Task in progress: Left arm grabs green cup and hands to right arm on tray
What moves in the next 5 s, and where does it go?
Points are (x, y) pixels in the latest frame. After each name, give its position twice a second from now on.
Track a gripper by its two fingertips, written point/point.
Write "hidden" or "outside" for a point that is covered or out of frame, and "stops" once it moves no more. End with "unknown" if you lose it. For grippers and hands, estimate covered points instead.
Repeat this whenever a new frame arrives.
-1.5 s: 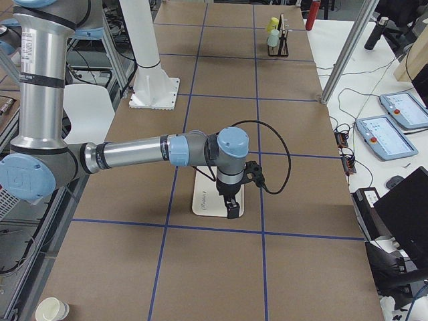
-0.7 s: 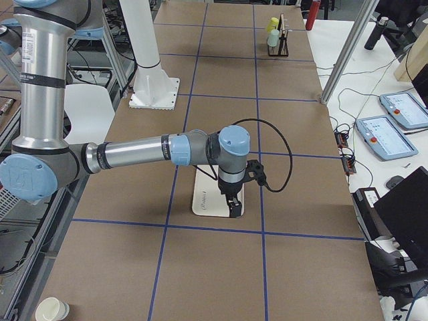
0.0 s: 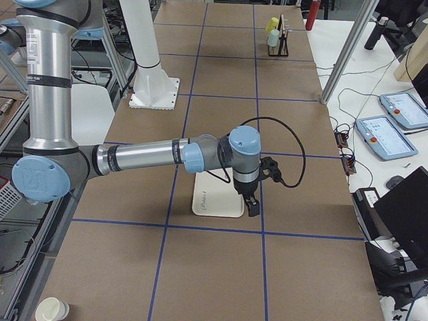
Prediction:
robot's left gripper: outside outside/(262, 2) (271, 13)/(268, 20) (274, 23)/(272, 31) (273, 27)/(272, 37) (273, 30)/(272, 39) (274, 31)/(273, 40) (274, 32)/(273, 40) (274, 33)/(273, 40) (274, 30)/(273, 37) (272, 23)/(270, 30)
robot's right gripper: (241, 194)/(251, 215) (249, 194)/(259, 214) stops

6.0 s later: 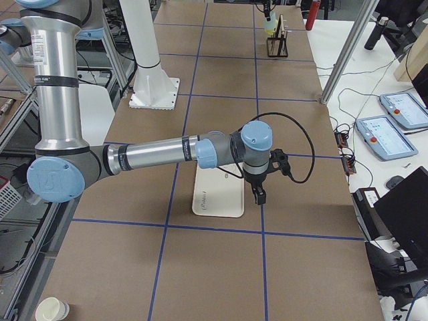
pale green cup: (270, 22) (268, 29) (260, 35) (247, 38) (234, 42) (224, 40) (219, 34) (216, 32) (216, 34) stops
robot's left gripper: (269, 15)/(269, 22) (267, 24)/(268, 29) (259, 30)/(262, 32) (246, 37)/(250, 35) (231, 43)/(235, 38) (222, 38)/(226, 30) (217, 32)/(222, 23) (212, 34)/(218, 25) (211, 38)/(217, 29) stops
robot's right gripper: (250, 180)/(258, 201) (258, 160)/(263, 181) (259, 134)/(261, 155) (253, 110)/(254, 131) (244, 90)/(246, 111) (237, 67)/(240, 88) (227, 48)/(228, 67) (222, 36)/(221, 54) (223, 29)/(221, 47) stops

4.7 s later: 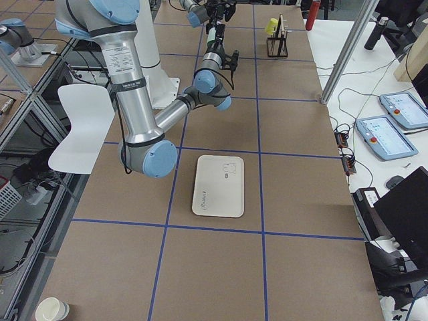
pale green cup: (215, 36) (215, 36) (215, 36) (215, 37) (220, 42) (228, 57) (240, 80) (251, 103) (250, 127) (237, 152) (226, 170)
robot's left gripper: (212, 39)/(218, 31) (212, 39)/(218, 31) (212, 39)/(218, 31) (212, 39)/(218, 30) (214, 38)/(220, 25) (221, 44)/(226, 34) (232, 51)/(236, 47) (244, 44)/(245, 47) (248, 27)/(245, 34) (249, 9)/(244, 17) outside/(239, 5)
robot's right gripper: (224, 26)/(221, 44) (222, 27)/(219, 45) (220, 29)/(218, 42) (220, 34)/(220, 38) (221, 38)/(221, 39) (233, 48)/(233, 49) (250, 70)/(250, 71) (260, 97)/(259, 97) (253, 124)/(253, 124) (238, 150)/(238, 151) (228, 165)/(228, 165)

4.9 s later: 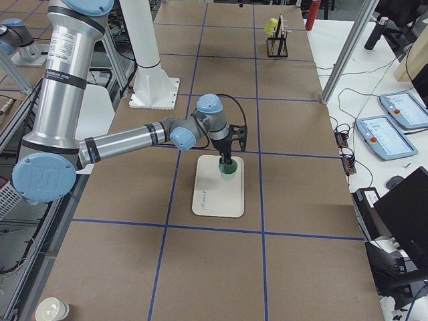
pale green cup: (228, 170) (222, 172) (221, 173) (220, 175) (219, 175) (219, 175) hidden hidden hidden hidden hidden
robot's left gripper: (246, 2)/(241, 8) outside outside outside outside outside stops
robot's right gripper: (230, 163)/(230, 163) (224, 165)/(224, 166) (222, 165)/(222, 169) (224, 158)/(223, 171) (232, 157)/(234, 173) (234, 179)/(239, 199) (222, 198)/(226, 221) (217, 202)/(219, 226) (217, 202)/(219, 226) (218, 201)/(220, 225) (220, 200)/(223, 223)

